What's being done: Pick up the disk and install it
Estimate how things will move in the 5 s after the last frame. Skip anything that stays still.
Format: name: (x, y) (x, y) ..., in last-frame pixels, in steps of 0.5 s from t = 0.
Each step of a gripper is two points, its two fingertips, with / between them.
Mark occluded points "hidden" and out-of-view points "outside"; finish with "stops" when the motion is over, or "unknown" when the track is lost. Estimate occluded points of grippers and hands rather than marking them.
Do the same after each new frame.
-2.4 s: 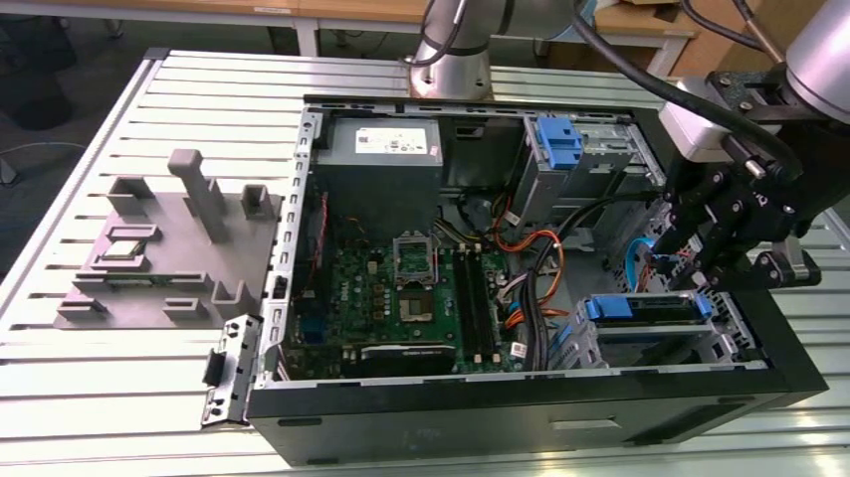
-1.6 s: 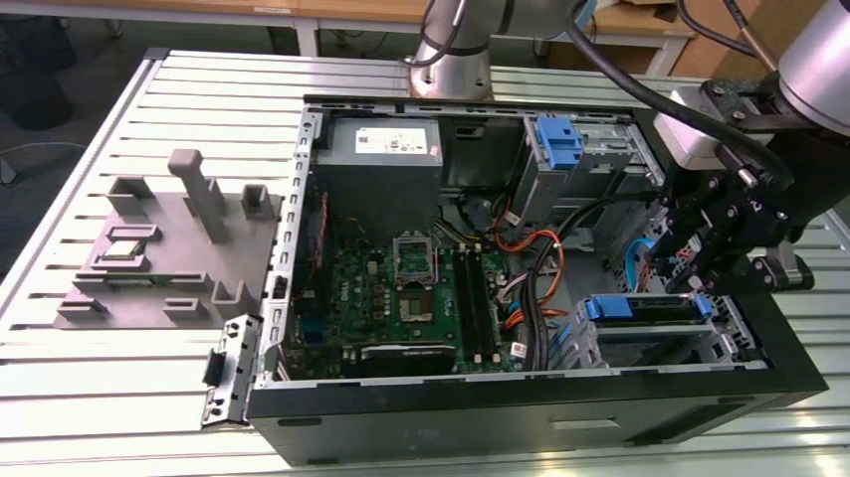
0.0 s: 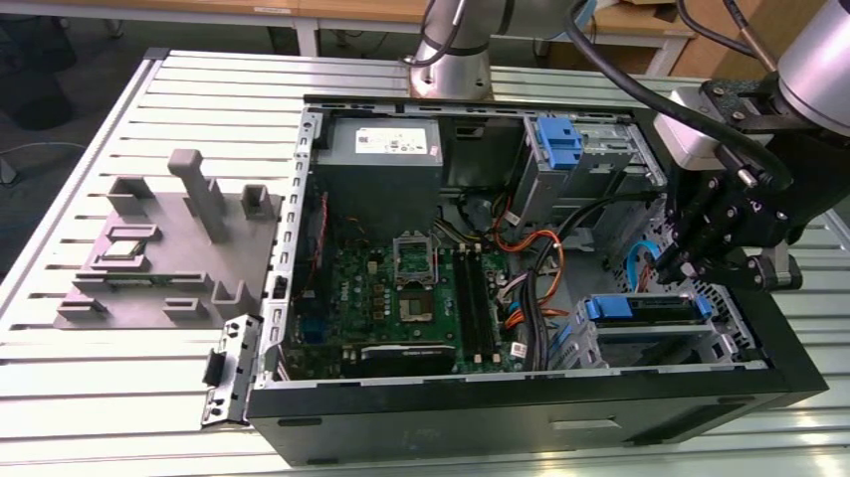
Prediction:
gripper: (665, 269)/(668, 275) (665, 269)/(668, 275) (665, 272)/(668, 279) (666, 281)/(669, 287) (662, 284)/(664, 290) (658, 285)/(661, 292) stops

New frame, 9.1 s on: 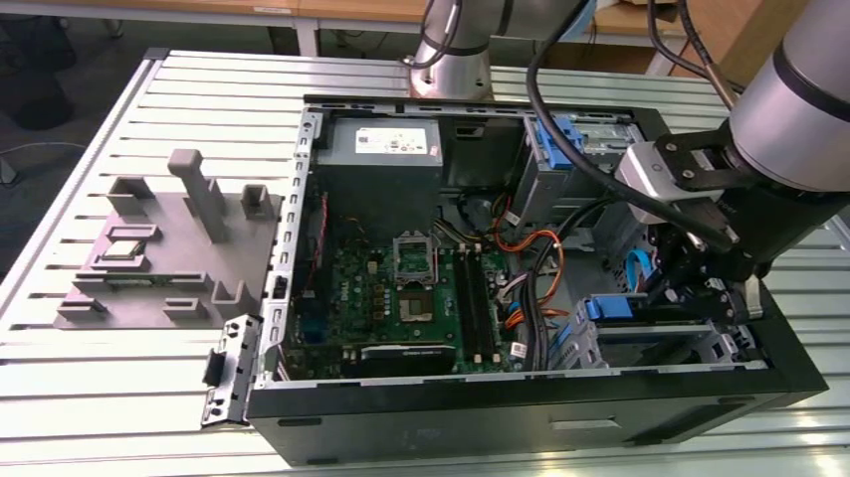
gripper: (653, 291)/(656, 297) (652, 292)/(655, 299) (651, 293)/(654, 300) (651, 294)/(654, 300) (649, 290)/(655, 303) (649, 286)/(658, 306) (654, 281)/(663, 301) (661, 273)/(671, 293) (664, 270)/(674, 290) (655, 271)/(665, 291) (644, 271)/(654, 292)

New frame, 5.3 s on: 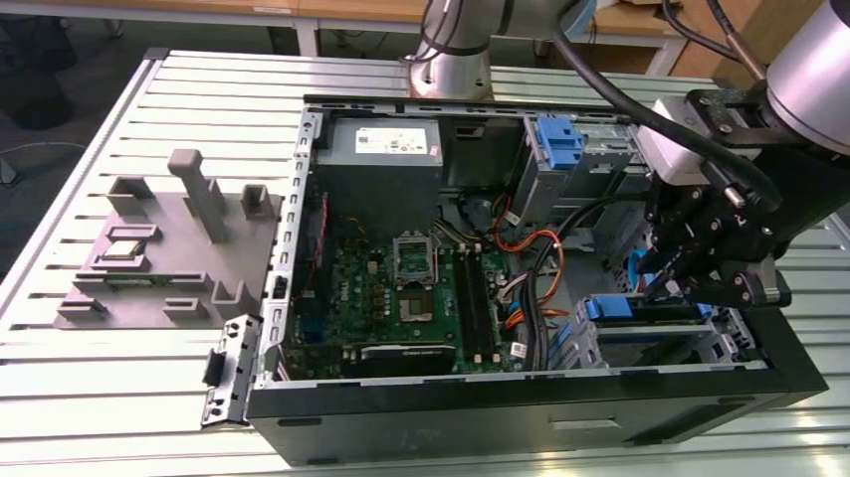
red and orange power cable with black connector: (648, 269) (653, 267) (658, 266) (662, 265) (663, 265) (664, 264) (665, 264) (666, 263) stops
gripper: (644, 271)/(653, 292) (650, 271)/(660, 292) (663, 271)/(673, 292) (668, 270)/(678, 291) (669, 269)/(679, 289) (669, 268)/(680, 289) (670, 268)/(680, 289) (673, 265)/(683, 286) (675, 262)/(686, 283) stops

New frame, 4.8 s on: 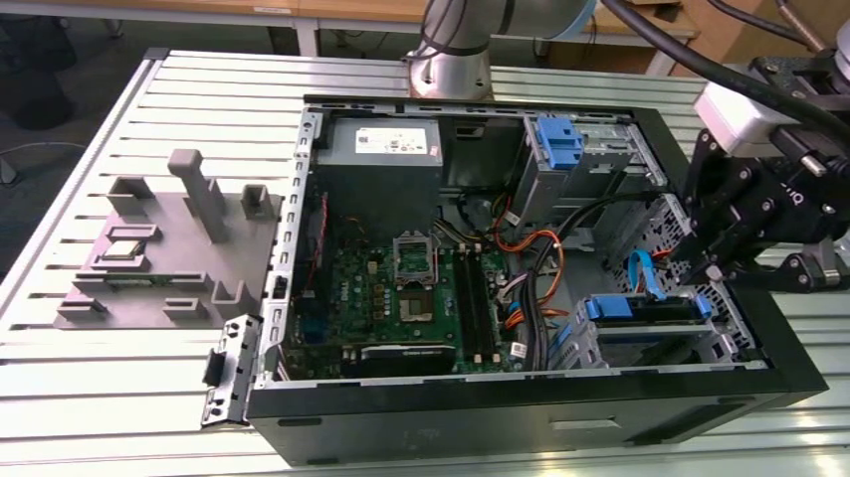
gripper: (679, 258)/(690, 279) (680, 257)/(691, 278) (685, 252)/(696, 273) (692, 244)/(703, 266) (699, 236)/(712, 258) (702, 233)/(715, 255) (703, 233)/(715, 254) (703, 232)/(715, 254) (707, 232)/(720, 254) (718, 230)/(730, 252) (722, 225)/(735, 246)

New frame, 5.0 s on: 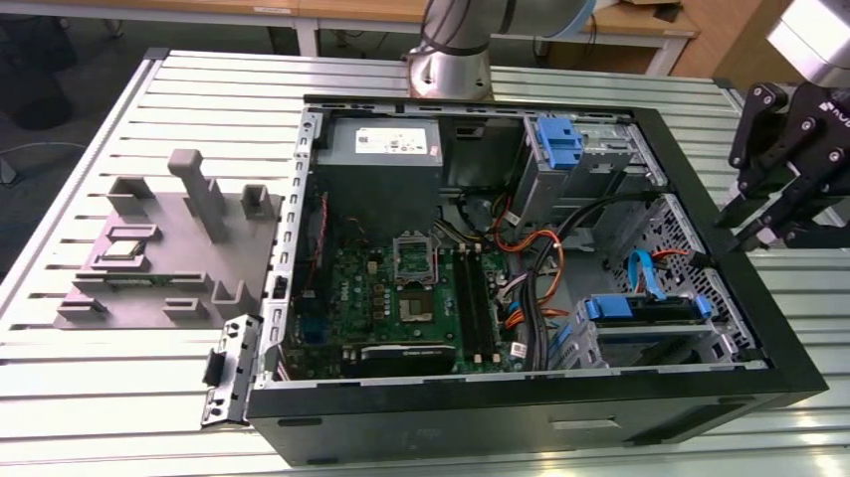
gripper: (722, 225)/(735, 246) (718, 220)/(731, 241) (710, 214)/(721, 233) (702, 214)/(713, 233) (701, 216)/(711, 235) (703, 219)/(713, 238) (704, 223)/(714, 241) (715, 224)/(725, 242) (731, 208)/(741, 227) stops

